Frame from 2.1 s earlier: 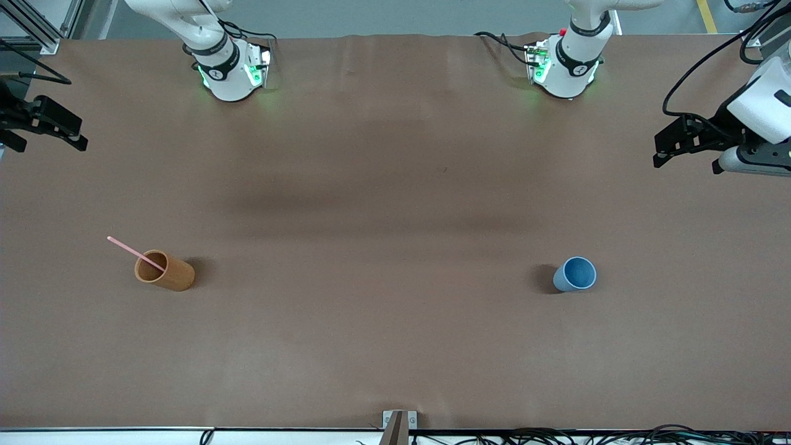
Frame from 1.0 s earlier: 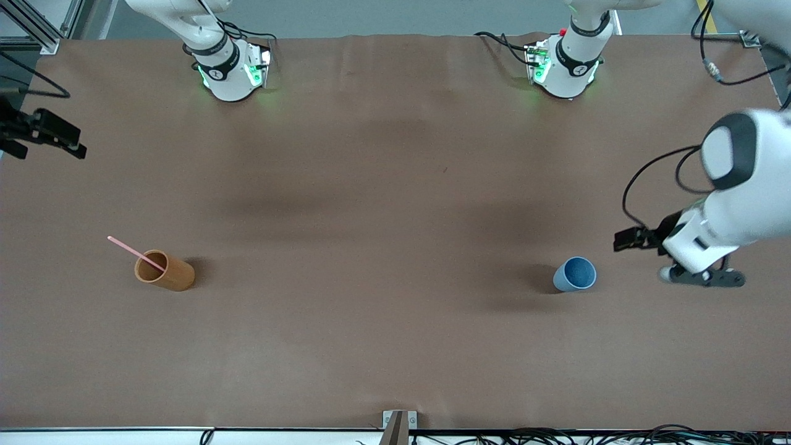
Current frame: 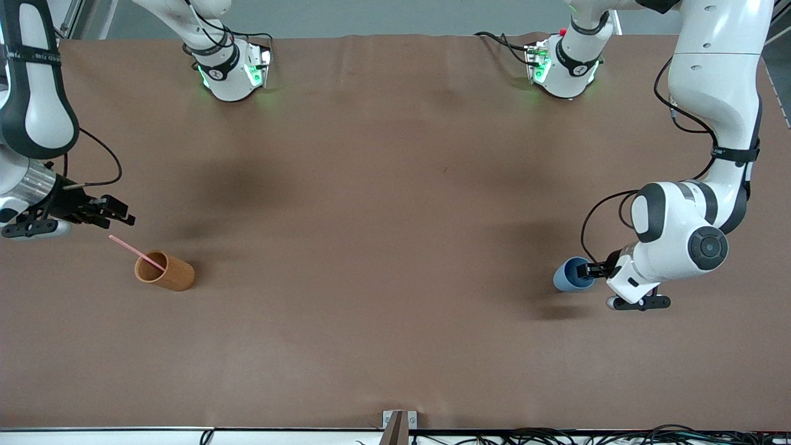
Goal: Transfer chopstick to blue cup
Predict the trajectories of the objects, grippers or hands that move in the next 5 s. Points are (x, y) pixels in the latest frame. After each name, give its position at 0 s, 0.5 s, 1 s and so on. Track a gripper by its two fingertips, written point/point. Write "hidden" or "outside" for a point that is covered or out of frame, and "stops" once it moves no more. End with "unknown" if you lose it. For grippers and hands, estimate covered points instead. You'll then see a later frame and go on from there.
pink chopstick: (142, 257) (142, 257) (142, 257) (143, 257) (144, 258) (142, 259) (128, 262) (126, 256) (209, 222) (308, 202) (394, 195)
blue cup: (575, 274) (568, 276) (523, 271) (449, 252) (417, 243) stops
robot's left gripper: (579, 275)/(604, 273) (589, 277)/(591, 277) (536, 272)/(538, 271) (451, 241)/(452, 240) (429, 238)/(431, 237) (423, 236)/(424, 236) (419, 240)/(429, 236) (461, 245)/(495, 235) (575, 221)/(622, 221) (644, 175)/(699, 180) (649, 163)/(704, 169)
robot's right gripper: (108, 225)/(132, 222) (121, 229)/(132, 228) (119, 234)/(127, 233) (109, 242)/(116, 242) (113, 242)/(120, 242) (118, 240)/(121, 240) (94, 243)/(97, 242) (73, 235)/(77, 234) (169, 198)/(173, 198) (306, 143)/(311, 142) (388, 158)/(394, 157)

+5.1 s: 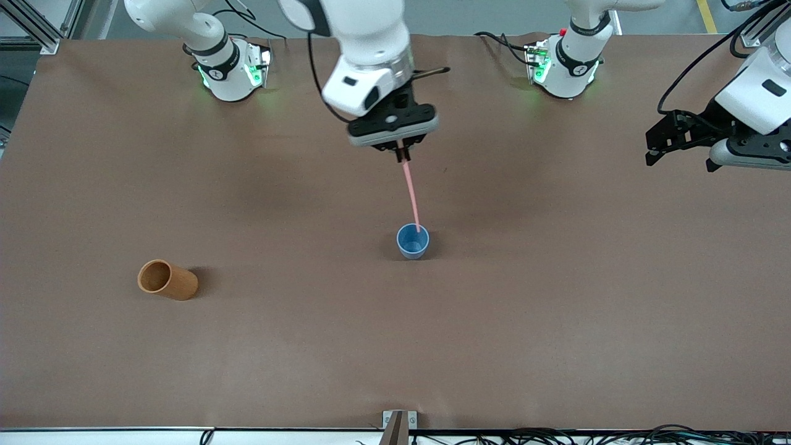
pink chopstick: (412, 194) (421, 197) (419, 205) (416, 213) (408, 213) (409, 215) stops
robot's right gripper: (400, 158)/(406, 157) (416, 162)/(420, 160) (415, 178)/(420, 176) (412, 180)/(416, 178) (406, 181)/(410, 179) (410, 190)/(414, 188) (396, 205)/(420, 190) (285, 220)/(331, 200) (120, 183)/(180, 175) (51, 132)/(109, 134) (20, 148)/(76, 149)

